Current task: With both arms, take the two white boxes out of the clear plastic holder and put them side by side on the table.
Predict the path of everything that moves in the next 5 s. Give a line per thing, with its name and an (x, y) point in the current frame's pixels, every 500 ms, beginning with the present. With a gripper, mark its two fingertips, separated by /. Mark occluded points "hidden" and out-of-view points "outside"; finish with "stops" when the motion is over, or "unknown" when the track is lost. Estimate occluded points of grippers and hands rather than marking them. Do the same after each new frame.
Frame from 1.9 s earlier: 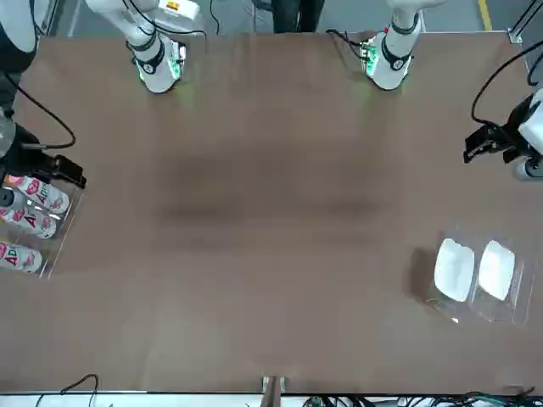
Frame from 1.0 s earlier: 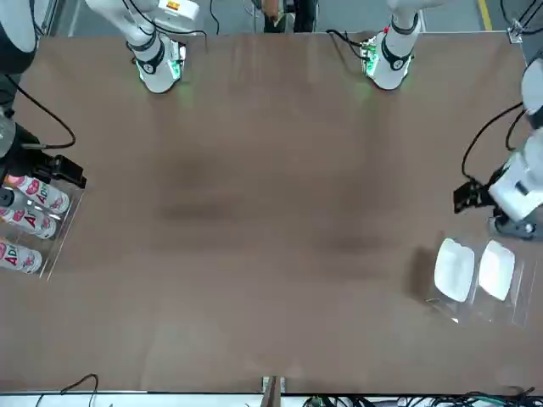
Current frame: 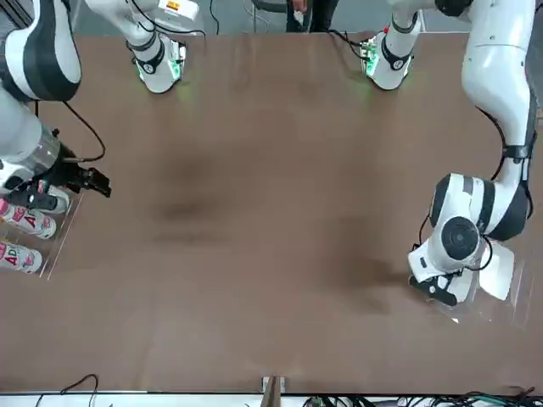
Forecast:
larger white box: (454, 270) (454, 270) (455, 270) (424, 263) (361, 242) (292, 205) (260, 190) (251, 193) (247, 196) stops
left gripper: (109, 197)/(110, 188) (113, 196)/(115, 188) (116, 196)/(118, 187) (116, 196)/(118, 187) (117, 196)/(118, 187) (118, 195)/(119, 187) (119, 195)/(121, 186) (120, 194)/(122, 186) (132, 198)/(133, 190) (178, 200)/(179, 191) (215, 201)/(218, 189)
right gripper: (438, 265)/(433, 256) (443, 269)/(440, 258) (447, 271)/(445, 259) (417, 266)/(416, 254) (355, 246)/(354, 233) (287, 207)/(290, 193) (263, 193)/(266, 179) (266, 201)/(266, 189) (301, 226)/(300, 216) (389, 235)/(387, 224) (447, 247)/(443, 235)

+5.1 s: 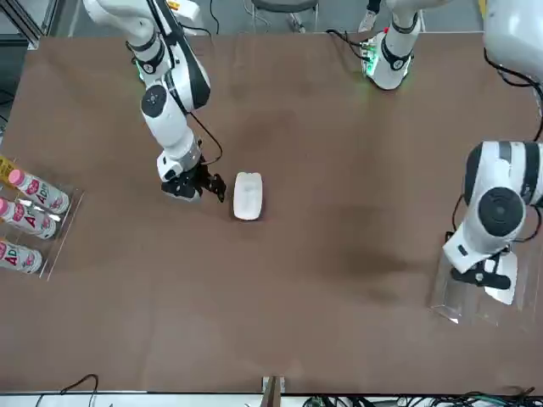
larger white box: (248, 196) (248, 196) (248, 196) (248, 196) (248, 198) (233, 217) (214, 234) (200, 250) (197, 263) (197, 273) (196, 284)
smaller white box: (501, 274) (501, 274) (501, 274) (489, 275) (414, 232) (355, 203) (302, 188) (268, 188) (258, 190) (256, 192) (254, 194)
left gripper: (222, 202)/(225, 188) (238, 204)/(240, 187) (245, 203)/(248, 186) (244, 203)/(246, 186) (238, 203)/(243, 187) (222, 217)/(227, 203) (201, 232)/(206, 222) (185, 246)/(194, 239) (181, 256)/(194, 250) (182, 265)/(196, 260) (183, 273)/(197, 269)
right gripper: (457, 250)/(452, 237) (490, 269)/(487, 256) (494, 273)/(493, 260) (484, 274)/(484, 261) (409, 235)/(411, 222) (351, 200)/(357, 188) (299, 184)/(307, 171) (265, 184)/(274, 172) (277, 195)/(283, 182) (311, 210)/(313, 198) (345, 225)/(343, 214)

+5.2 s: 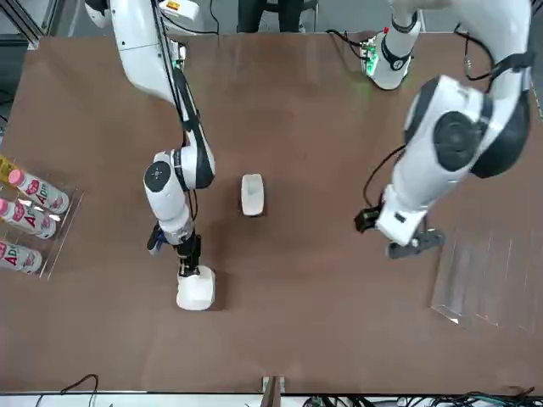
larger white box: (196, 288) (194, 293) (193, 296) stops
left gripper: (183, 276)/(198, 273) (182, 281)/(197, 277) (182, 282)/(196, 279) (182, 284)/(196, 282) (182, 286)/(195, 286) (196, 279)/(205, 275) (221, 255)/(227, 247) (243, 227)/(248, 215) (249, 212)/(250, 196) (252, 200)/(252, 183) (252, 196)/(253, 179)
right gripper: (359, 231)/(356, 220) (414, 213)/(411, 199) (435, 195)/(432, 182) (434, 194)/(432, 181) (439, 193)/(437, 181) (448, 193)/(445, 181) (456, 193)/(453, 182) stops

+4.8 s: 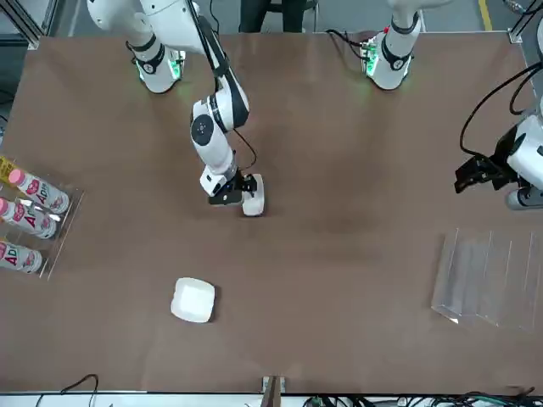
smaller white box: (253, 195) (254, 195) (254, 197) (236, 207) (202, 225) (149, 256) (130, 283) (139, 286) (149, 287) stops
left gripper: (253, 196)/(254, 179) (251, 196)/(253, 179) (247, 196)/(252, 181) (227, 205)/(233, 193) (188, 219)/(197, 214) (128, 248)/(150, 242) (113, 273)/(136, 270) (124, 276)/(145, 272) (135, 276)/(155, 273) (135, 277)/(155, 275) (134, 279)/(155, 280)

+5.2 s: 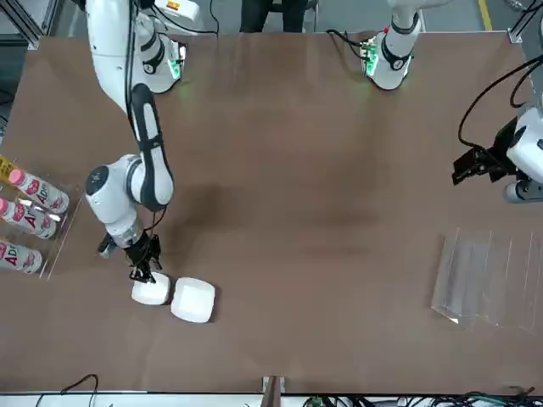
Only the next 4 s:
left gripper: (134, 280)/(154, 282) (115, 287)/(134, 283) (124, 281)/(138, 276) (132, 274)/(142, 268) (131, 269)/(138, 262) (117, 262)/(122, 255) (98, 243)/(102, 234) (64, 210)/(67, 201) (43, 191)/(47, 182)
right gripper: (455, 185)/(452, 175) (467, 169)/(464, 159) (469, 168)/(466, 158) (471, 167)/(469, 157) stops

